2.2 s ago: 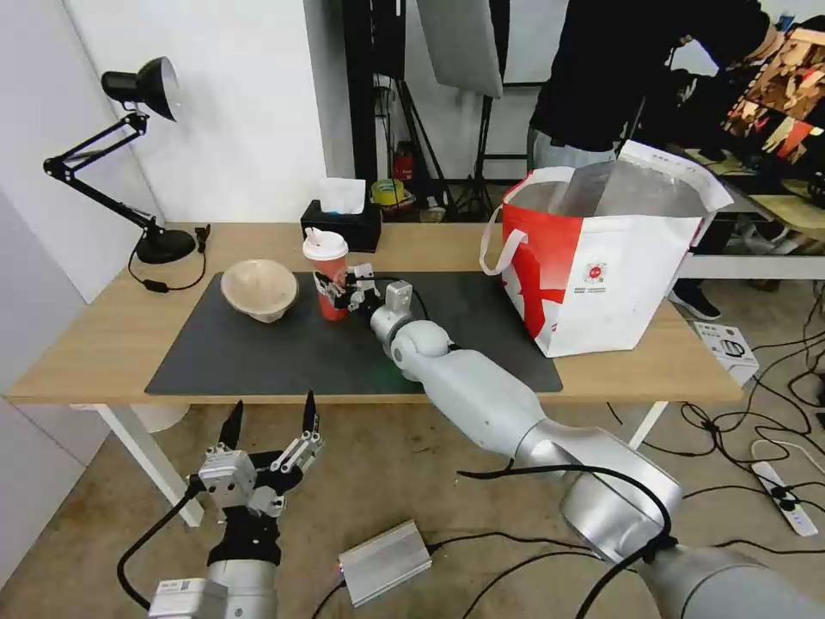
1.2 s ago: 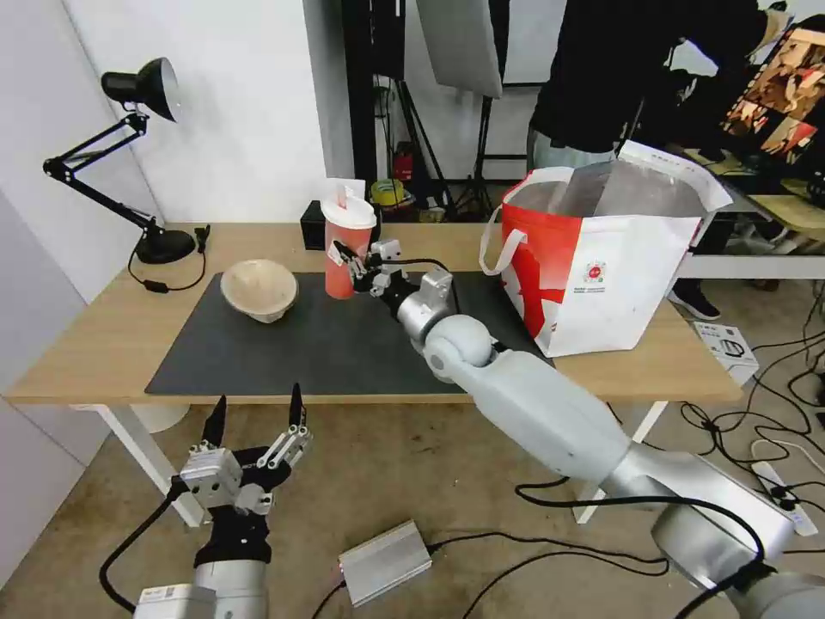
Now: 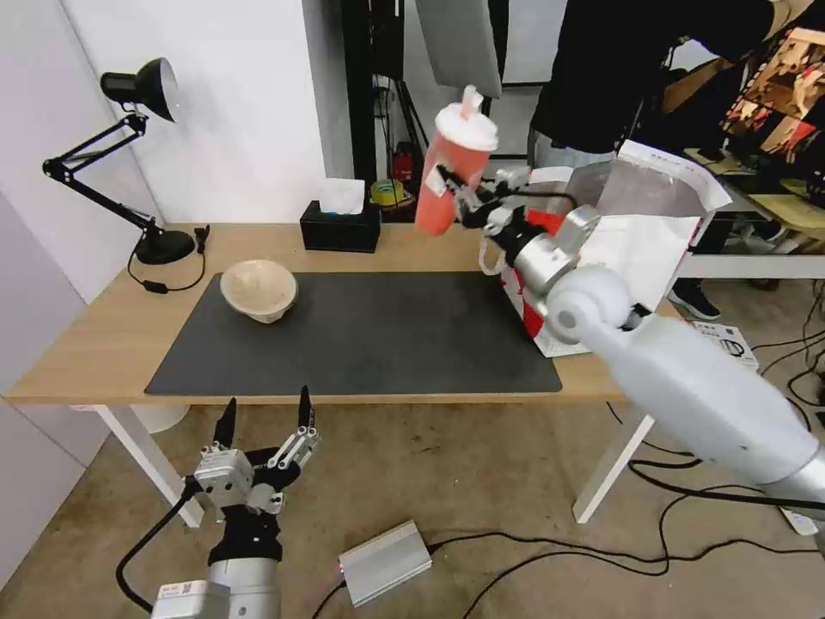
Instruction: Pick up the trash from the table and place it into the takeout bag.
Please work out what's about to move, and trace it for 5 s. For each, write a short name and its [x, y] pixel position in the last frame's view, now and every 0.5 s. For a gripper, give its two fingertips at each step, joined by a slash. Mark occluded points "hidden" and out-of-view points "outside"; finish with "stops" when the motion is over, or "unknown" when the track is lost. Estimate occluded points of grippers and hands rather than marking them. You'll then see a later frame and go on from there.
red drink cup with white lid: [455, 169] [505, 136] [558, 119] [593, 121] [608, 133] [605, 144] [596, 161] [588, 181] [581, 196] hidden hidden
robot's right gripper: [444, 166]/[442, 166] [496, 131]/[494, 131] [551, 115]/[549, 115] [586, 121]/[584, 121] [600, 130]/[598, 130] [596, 145]/[594, 145] [592, 158]/[590, 159] [586, 183]/[584, 183] [600, 183]/[569, 189] [618, 177]/[564, 188] [620, 178]/[566, 190]

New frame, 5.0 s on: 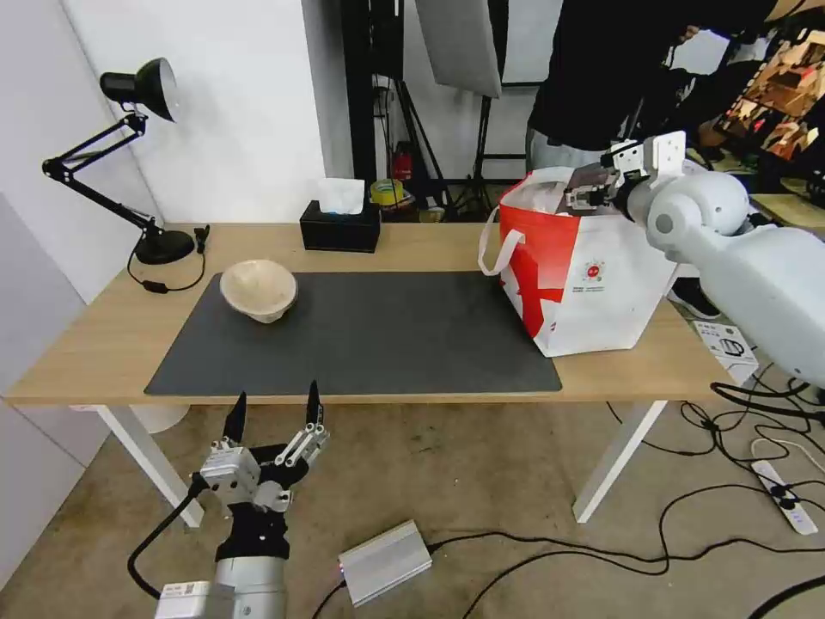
robot's left gripper: [243, 400]/[315, 386] [241, 400]/[314, 386] [236, 400]/[309, 385] [231, 399]/[304, 384] [233, 401]/[306, 386] [232, 400]/[305, 385] [231, 400]/[305, 384] [230, 400]/[304, 385] [230, 400]/[304, 384] [229, 399]/[303, 384] [196, 393]/[265, 366]
robot's right gripper: [620, 178]/[566, 190] [617, 137]/[557, 142] [617, 141]/[552, 140] [612, 191]/[544, 192] [613, 249]/[541, 252] [598, 320]/[526, 324] [585, 370]/[514, 374] [581, 396]/[512, 399] [583, 408]/[514, 410] stops

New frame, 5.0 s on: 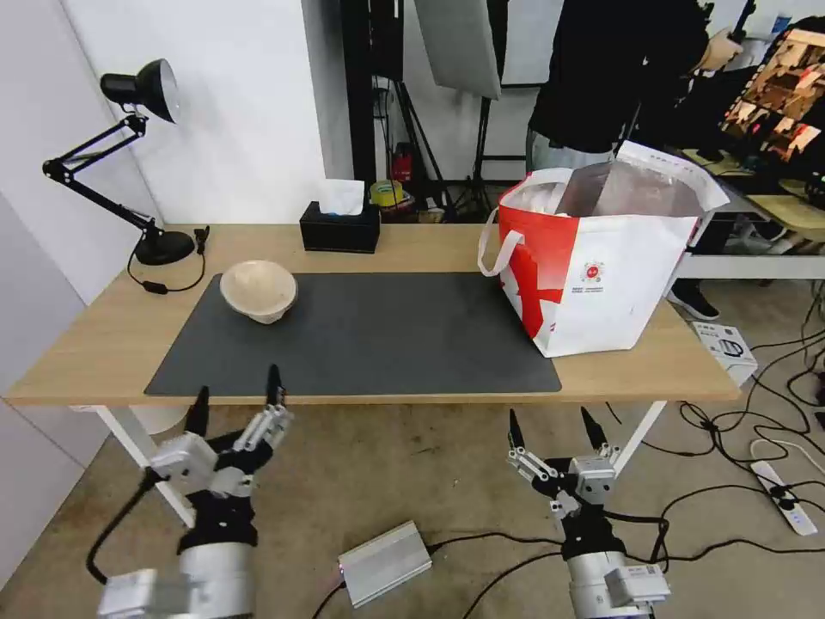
robot's left gripper: [196, 393]/[265, 366] [210, 410]/[247, 366] [205, 375]/[220, 323] [189, 353]/[200, 299] [212, 332]/[225, 280] [210, 343]/[228, 294] [220, 338]/[238, 291] [227, 339]/[246, 293] [244, 332]/[263, 288] [253, 328]/[272, 286] [264, 326]/[282, 284]

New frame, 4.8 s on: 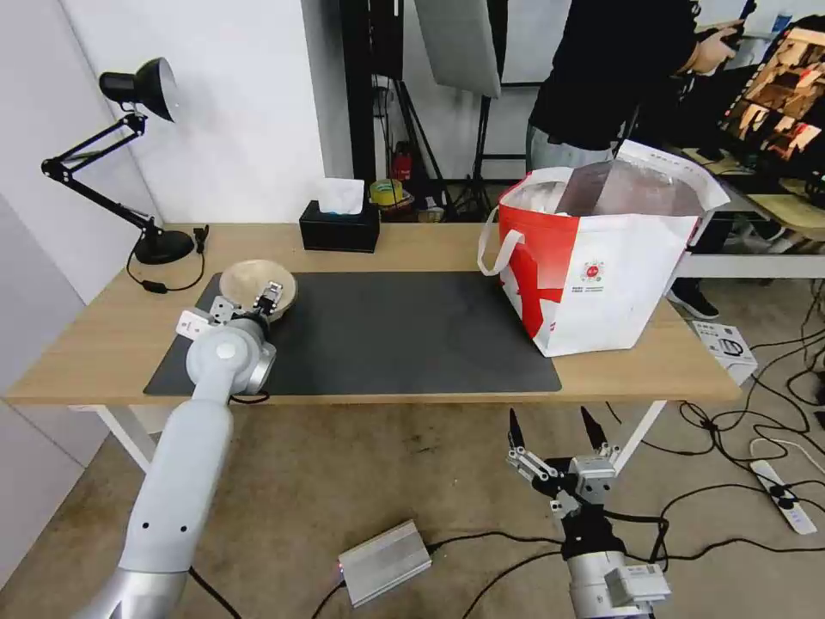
beige paper bowl: [259, 289] [259, 289] [261, 285] [264, 280] [274, 271] [278, 253] [304, 211] [360, 155] [426, 122] [486, 103] [520, 111]
robot's left gripper: [261, 326]/[279, 284] [269, 322]/[288, 281] [273, 317]/[291, 277] [280, 301]/[289, 282] [288, 292]/[289, 292] [288, 280]/[288, 280] [312, 242]/[312, 242] [364, 182]/[364, 182] [434, 164]/[434, 164] [481, 143]/[481, 143] [516, 145]/[516, 145]

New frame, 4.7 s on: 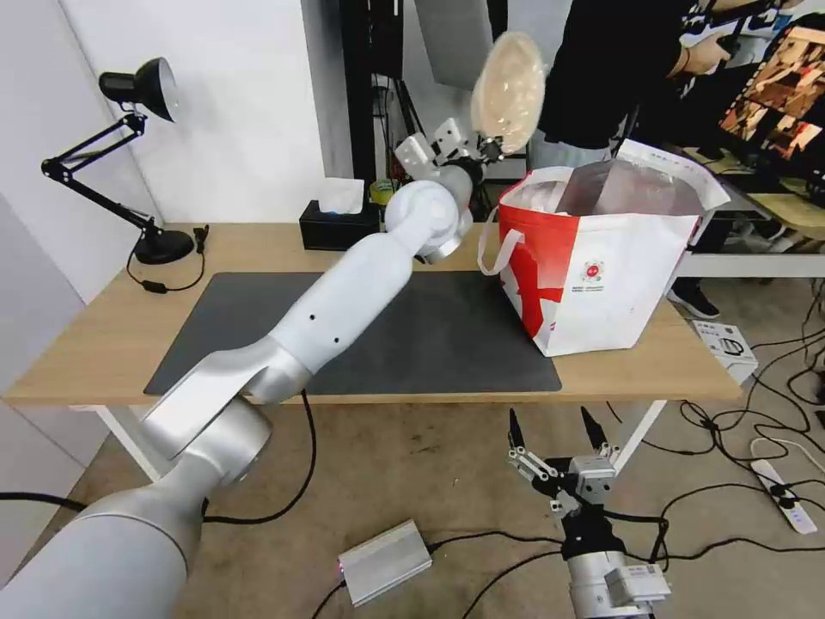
beige paper bowl: [508, 94] [528, 122] [549, 149] [558, 165] [565, 170] [571, 192] [575, 227] hidden hidden hidden hidden
robot's left gripper: [499, 139]/[500, 138] [527, 161]/[528, 161] [533, 189]/[533, 189] [534, 204]/[535, 204] [543, 207]/[543, 207] [539, 208]/[552, 206] [525, 204]/[565, 198] [522, 202]/[570, 195] [515, 149]/[567, 139] [450, 113]/[508, 116] [358, 152]/[416, 161]

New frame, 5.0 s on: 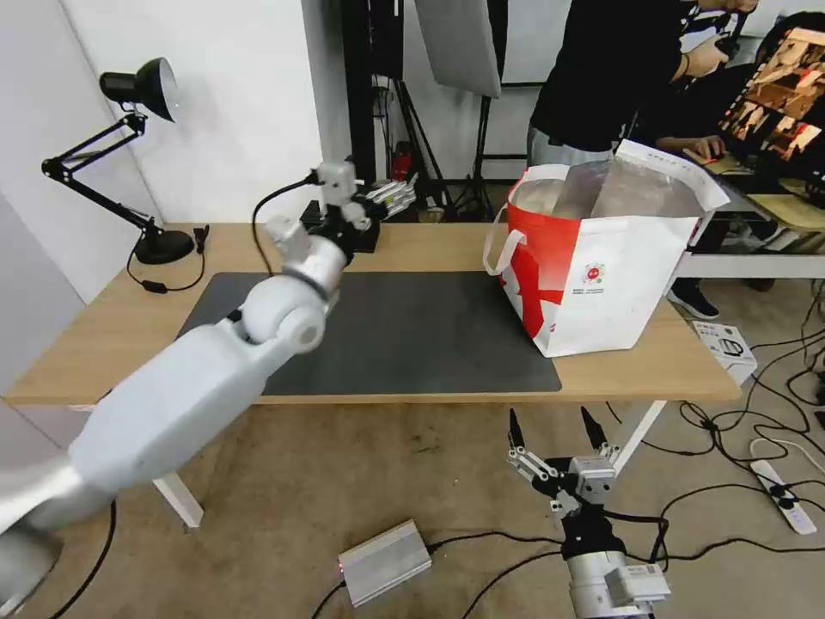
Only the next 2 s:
robot's left gripper: [358, 152]/[416, 161] [286, 236]/[347, 246] [244, 320]/[312, 323] [224, 360]/[298, 359] [227, 397]/[302, 393]

